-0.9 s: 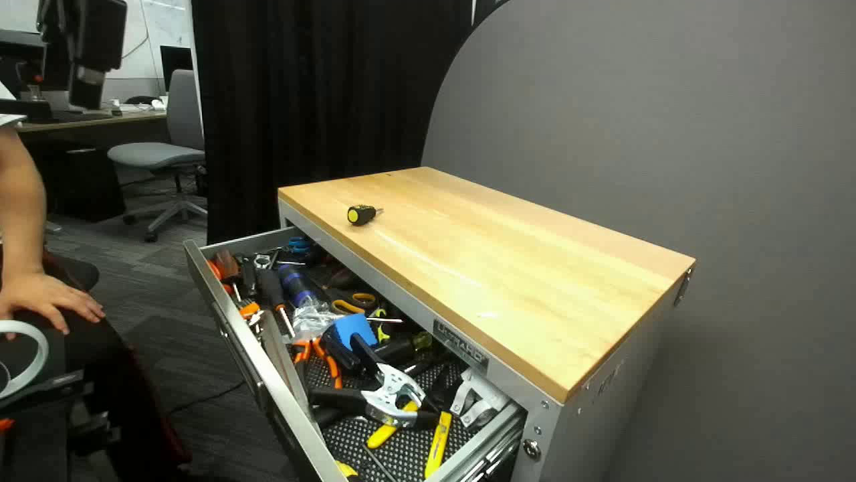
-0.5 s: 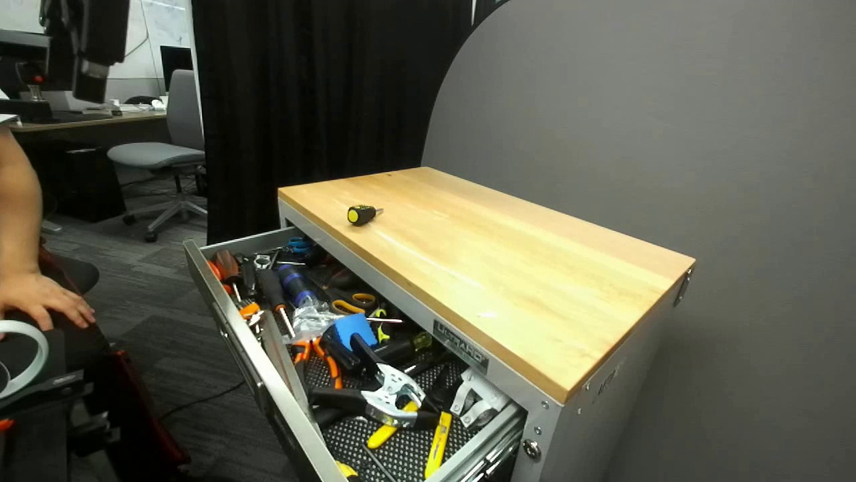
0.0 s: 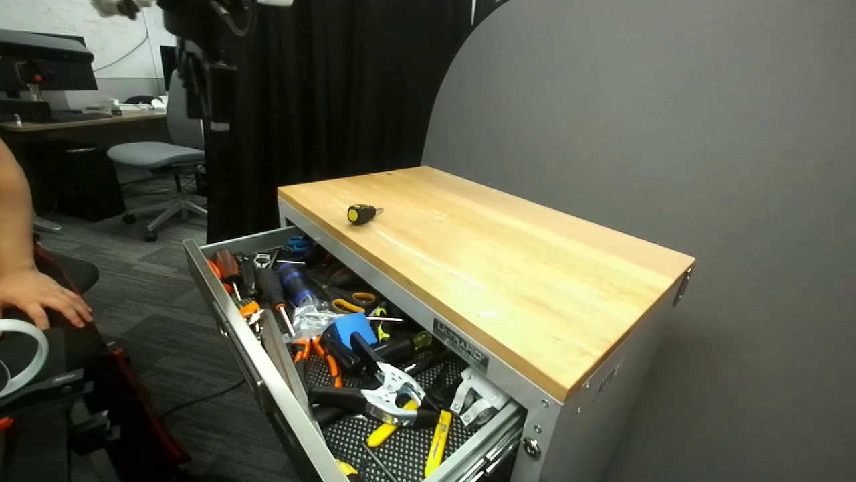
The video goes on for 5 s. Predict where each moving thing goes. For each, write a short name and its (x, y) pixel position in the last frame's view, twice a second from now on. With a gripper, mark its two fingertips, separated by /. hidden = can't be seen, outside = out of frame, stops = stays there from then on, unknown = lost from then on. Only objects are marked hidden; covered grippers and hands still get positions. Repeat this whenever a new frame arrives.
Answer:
black and yellow stubby screwdriver: (362, 214) (362, 214) (362, 214) (362, 214) (361, 213) (342, 220) (325, 230) (310, 274) (310, 274) (312, 274) hidden
metal tool drawer: (348, 364) (348, 364) (348, 364) (348, 364) (348, 364) (348, 364) (348, 364) (348, 364) (348, 364) (351, 362) (377, 355)
gripper: (219, 148)/(199, 122) (316, 187)/(290, 166) (374, 185)/(340, 177) (388, 209)/(356, 200) (371, 223)/(351, 216) (356, 229)/(343, 222) (328, 243)/(317, 234) (267, 262)/(250, 237) (194, 305)/(184, 272) (206, 327)/(204, 315) (248, 298)/(247, 296)

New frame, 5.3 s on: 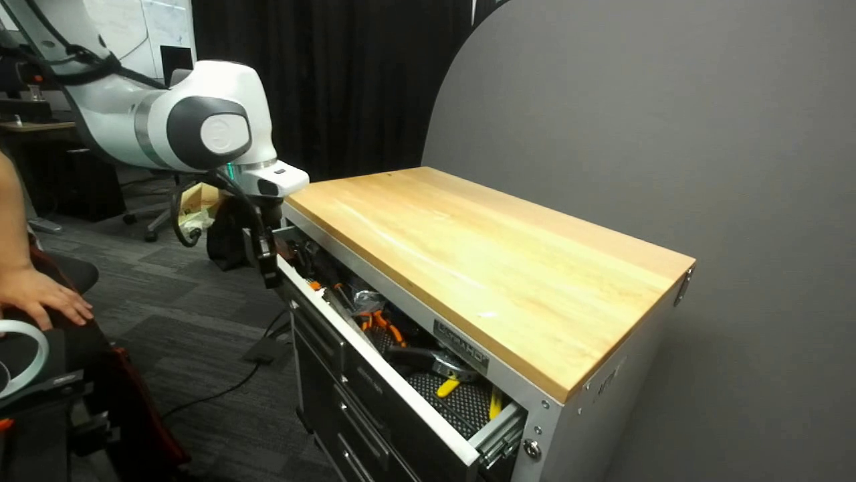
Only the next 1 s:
metal tool drawer: (391, 351) (410, 339) (411, 339)
gripper: (274, 286)/(273, 284) (318, 270)/(317, 269) (313, 270)/(311, 266)

